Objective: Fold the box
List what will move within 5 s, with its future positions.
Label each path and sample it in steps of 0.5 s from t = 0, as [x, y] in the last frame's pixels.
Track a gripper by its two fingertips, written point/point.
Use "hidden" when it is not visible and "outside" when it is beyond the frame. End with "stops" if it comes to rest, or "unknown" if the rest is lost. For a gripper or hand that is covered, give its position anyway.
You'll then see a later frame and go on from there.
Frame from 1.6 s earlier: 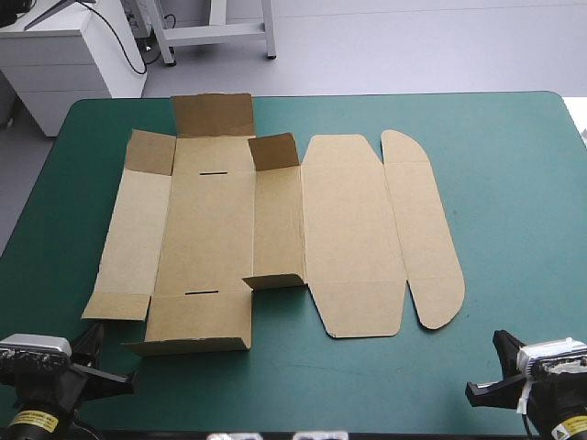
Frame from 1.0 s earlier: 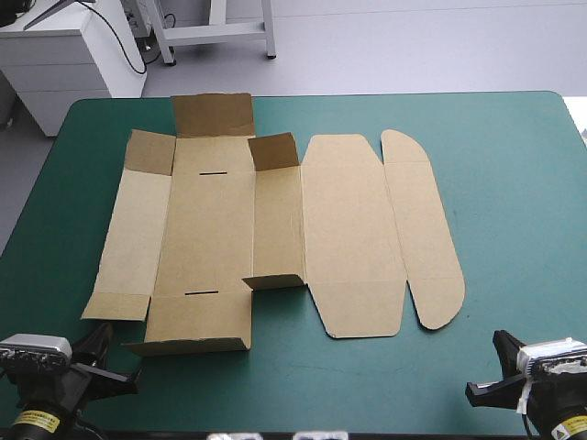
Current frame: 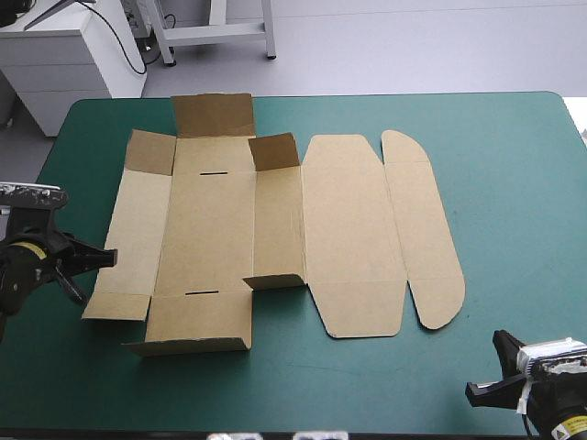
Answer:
brown cardboard box: [273, 231] [273, 231] [273, 231] [273, 231] [273, 231] [282, 229] [292, 227] [277, 233] [294, 258] [286, 290] [303, 301]
left gripper: [64, 235]/[70, 237] [77, 234]/[72, 240] [90, 233]/[74, 243] [105, 234]/[79, 249] [124, 244]/[99, 264] [141, 244]/[125, 258] [157, 243]/[152, 247] [146, 245]/[141, 247] [193, 205]/[187, 208] [225, 195]/[220, 193] [255, 184]/[253, 179]

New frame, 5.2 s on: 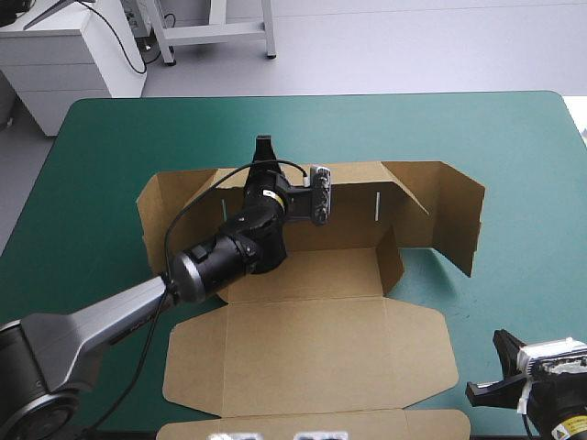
brown cardboard box: [311, 304] [311, 309] [313, 318] [310, 315] [309, 316] [306, 317] [300, 319] stops
left gripper: [267, 181]/[265, 176] [262, 189]/[261, 184] [267, 203]/[266, 199] [267, 197]/[266, 193] [265, 199]/[264, 194] [264, 200]/[263, 196] [264, 201]/[263, 197] [262, 202]/[261, 198] [260, 203]/[260, 199] [261, 201]/[260, 197] [263, 197]/[262, 192]
right gripper: [496, 334]/[503, 331] [496, 334]/[503, 331] [500, 322]/[506, 319] [485, 184]/[490, 182] [450, 185]/[455, 184] [427, 199]/[432, 198] [422, 227]/[429, 224] [410, 250]/[423, 242] [399, 269]/[419, 257] [393, 261]/[428, 243] [376, 259]/[419, 238]

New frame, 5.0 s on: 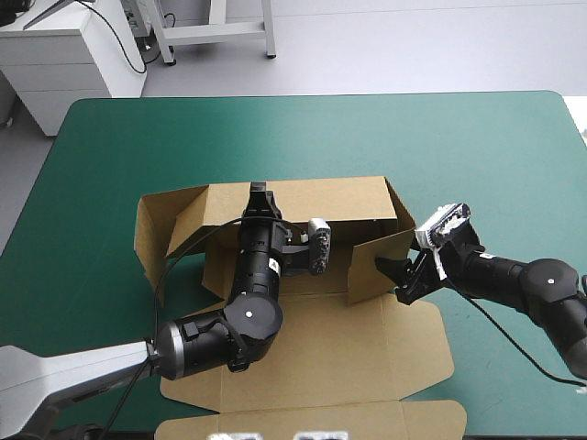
brown cardboard box: [301, 314] [304, 310] [309, 306] [314, 296] [320, 285] [329, 274] [331, 280] [331, 284] [336, 280] [353, 271] [357, 287]
left gripper: [263, 197]/[262, 192] [267, 197]/[266, 193] [267, 198]/[266, 193] [275, 205]/[275, 195] [285, 213]/[286, 197] [285, 220]/[288, 202] [240, 214]/[238, 207] [145, 170]/[144, 174] [101, 180]/[101, 185] [95, 184]/[95, 190] [95, 183]/[95, 189]
right gripper: [376, 259]/[418, 238] [362, 249]/[406, 230] [378, 237]/[397, 229] [381, 218]/[395, 212] [381, 197]/[394, 192] [390, 182]/[402, 177] [389, 184]/[401, 180] [387, 187]/[399, 183] [392, 179]/[403, 177] [420, 173]/[430, 174] [428, 191]/[437, 191]

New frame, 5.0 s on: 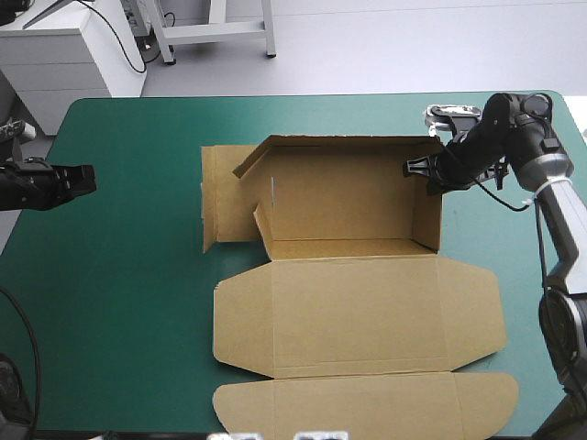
brown cardboard box: [357, 287] [351, 285] [347, 284] [347, 282] [346, 276] [342, 257] [326, 260] [314, 264] [325, 265] [339, 265] [348, 267]
left gripper: [95, 183]/[95, 189] [96, 184]/[96, 190] [97, 186]/[97, 191] [98, 187]/[98, 192] [100, 189]/[100, 194] [100, 190]/[100, 195] [111, 191]/[111, 196] [161, 188]/[161, 194] [193, 186]/[193, 192] [224, 184]/[224, 190] [245, 180]/[245, 186]
right gripper: [428, 192]/[437, 192] [414, 187]/[424, 186] [399, 183]/[412, 181] [386, 196]/[419, 194] [396, 203]/[420, 200] [411, 190]/[422, 188] [407, 193]/[417, 192] [394, 198]/[404, 195] [398, 197]/[409, 194] [405, 196]/[415, 193] [409, 197]/[420, 194]

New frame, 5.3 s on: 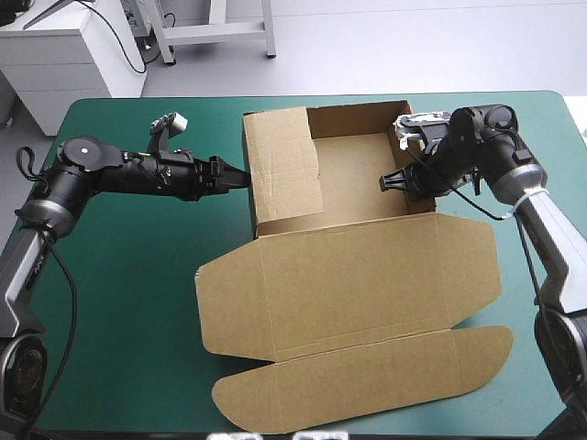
brown cardboard box: [350, 268] [351, 268] [351, 265] [350, 253] [346, 242] [343, 243] [341, 248] [339, 250] stops
left gripper: [250, 177]/[250, 182] [260, 168]/[244, 187] [265, 170]/[246, 188] [269, 186]/[242, 194] [252, 185]/[233, 190] [249, 188]/[230, 192] [255, 191]/[228, 197] [265, 190]/[225, 201] [261, 187]/[220, 200] [259, 192]/[221, 204] [250, 198]/[224, 206]
right gripper: [411, 199]/[421, 196] [412, 199]/[422, 196] [409, 195]/[420, 192] [404, 179]/[414, 176] [402, 168]/[412, 165] [401, 168]/[411, 165] [399, 172]/[409, 169] [397, 175]/[408, 173] stops

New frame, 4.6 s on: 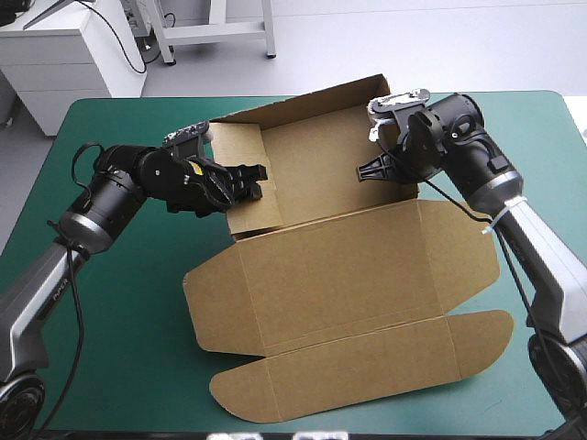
brown cardboard box: [340, 253] [341, 255] [337, 261] [325, 276] [313, 290] [310, 295] [311, 292] stops
left gripper: [260, 194]/[222, 205] [246, 200]/[225, 206] [238, 206]/[228, 208] [238, 211]/[229, 213] [238, 217]/[230, 217] [240, 221]/[232, 221] [250, 219]/[228, 217] [247, 171]/[218, 170] [200, 140]/[165, 139] [140, 229]/[139, 230] [100, 303]/[119, 305]
right gripper: [398, 177]/[408, 174] [398, 178]/[408, 175] [396, 187]/[405, 184] [389, 207]/[398, 205] [383, 228]/[391, 226] [382, 235]/[391, 233] [368, 231]/[390, 232] [354, 197]/[398, 196] [365, 188]/[404, 185] [363, 211]/[404, 209] [368, 230]/[400, 227]

